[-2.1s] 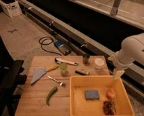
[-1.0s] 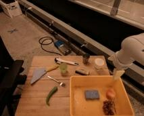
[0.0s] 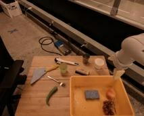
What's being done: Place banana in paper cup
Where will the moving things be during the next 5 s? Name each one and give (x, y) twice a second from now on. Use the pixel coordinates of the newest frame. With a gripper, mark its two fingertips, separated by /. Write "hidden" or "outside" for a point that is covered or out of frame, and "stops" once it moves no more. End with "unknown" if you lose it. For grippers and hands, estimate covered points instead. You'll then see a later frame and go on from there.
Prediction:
robot's right gripper: (114, 79)/(109, 60) (106, 75)/(97, 57) (96, 76)/(86, 59) (97, 74)/(87, 58) (84, 73)/(75, 59) (77, 73)/(69, 59) (76, 72)/(68, 59) (67, 72)/(58, 60) (58, 71)/(49, 60) (54, 71)/(46, 60) (56, 71)/(49, 59)

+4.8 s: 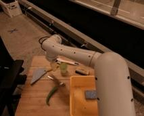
yellow banana: (53, 68) (53, 68) (53, 68) (53, 68) (53, 68) (54, 68) (54, 68) (52, 62) (59, 53) (72, 54) (84, 59)
robot's right gripper: (54, 71)/(47, 60) (55, 70)/(49, 58) (54, 71)/(48, 60) (54, 73)/(48, 63) (53, 73)/(50, 67) (52, 70)/(52, 69) (52, 69)/(52, 69) (51, 63)/(51, 62) (56, 54)/(55, 53) (71, 55)/(71, 55) (82, 60)/(82, 59)

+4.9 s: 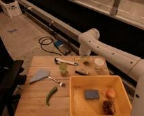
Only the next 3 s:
yellow banana: (83, 59) (84, 59) (87, 59) (97, 59) (98, 59) (98, 60) (98, 60)
robot's right gripper: (82, 60)/(82, 59) (82, 60)/(82, 60) (84, 60)/(84, 59) (97, 61)/(98, 58) (102, 63)/(105, 54) (96, 63)/(100, 55) (94, 64)/(97, 56)

